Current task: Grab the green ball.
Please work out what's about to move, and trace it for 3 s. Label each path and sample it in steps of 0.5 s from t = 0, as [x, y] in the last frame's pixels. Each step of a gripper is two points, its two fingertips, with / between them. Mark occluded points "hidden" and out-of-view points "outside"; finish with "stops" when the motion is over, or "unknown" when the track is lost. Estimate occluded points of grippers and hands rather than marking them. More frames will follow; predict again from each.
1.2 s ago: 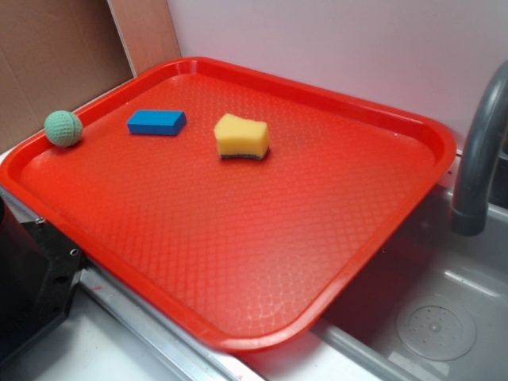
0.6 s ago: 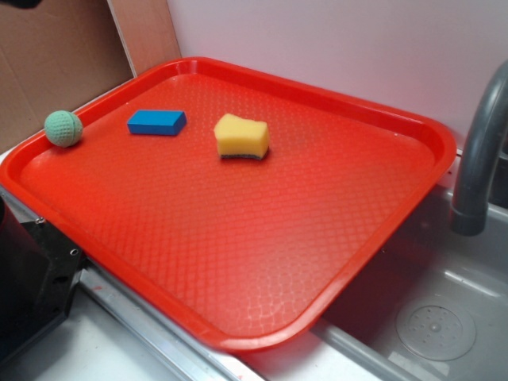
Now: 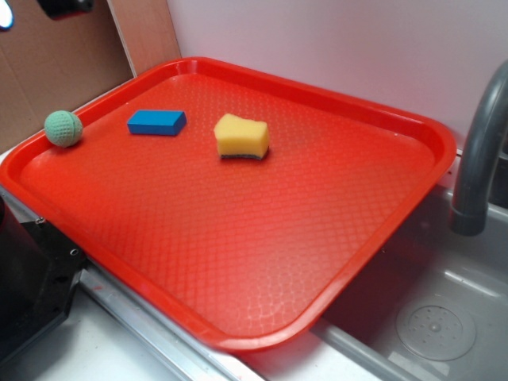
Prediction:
green dimpled ball: [63, 129] [63, 129] [63, 129] [67, 128] [70, 127] [77, 101] [84, 75]
robot's right gripper: [14, 32]/[76, 15] [22, 76]/[79, 47] [28, 107]/[80, 82] [38, 132]/[87, 112] [58, 141]/[93, 127] [73, 115]/[102, 109] [100, 72]/[130, 68]

